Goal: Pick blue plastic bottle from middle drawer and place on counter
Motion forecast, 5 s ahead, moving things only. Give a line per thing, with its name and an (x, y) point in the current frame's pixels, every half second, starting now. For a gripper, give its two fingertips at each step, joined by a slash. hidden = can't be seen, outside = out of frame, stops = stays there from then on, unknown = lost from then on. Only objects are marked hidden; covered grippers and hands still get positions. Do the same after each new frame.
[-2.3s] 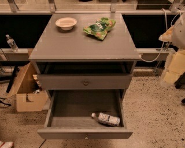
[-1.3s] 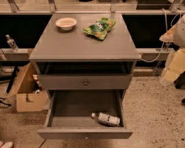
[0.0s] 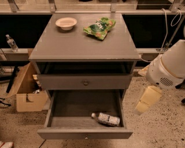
robot gripper with yellow fingers: (137, 113)/(138, 73) (129, 119)/(131, 83) (119, 127)/(123, 98) (116, 128)/(121, 98) (116, 126)/(120, 97) (113, 124)/(115, 96) (110, 125)/(110, 98) (109, 124)/(109, 99) (109, 123)/(109, 99) (108, 123)/(110, 100) (108, 124)/(109, 102)

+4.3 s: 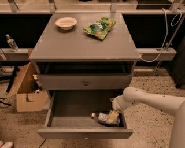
clear plastic bottle with white cap: (106, 119) (106, 119) (106, 119) (106, 118) (105, 117) (108, 113) (107, 109) (102, 103) (96, 93) (94, 87) (94, 78)
robot gripper with yellow fingers: (109, 122)/(110, 99) (108, 123)/(110, 102) (107, 124)/(109, 104) (107, 123)/(108, 108) (107, 122)/(108, 111) (111, 119)/(111, 107) (111, 115)/(109, 102) (106, 108)/(104, 96) (99, 98)/(97, 85) (98, 93)/(95, 78) (98, 85)/(95, 70)

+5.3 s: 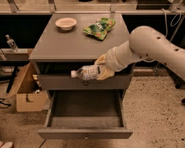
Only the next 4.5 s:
clear plastic bottle with white cap: (93, 72) (92, 63) (93, 53) (97, 43) (97, 40) stops
robot gripper with yellow fingers: (98, 79)/(95, 64) (96, 70)/(94, 54) (97, 60)/(96, 45) (100, 50)/(100, 36) (100, 46)/(102, 33) (99, 44)/(101, 32) (99, 44)/(101, 33) (100, 44)/(103, 30) (104, 45)/(108, 25) (106, 46)/(111, 21)

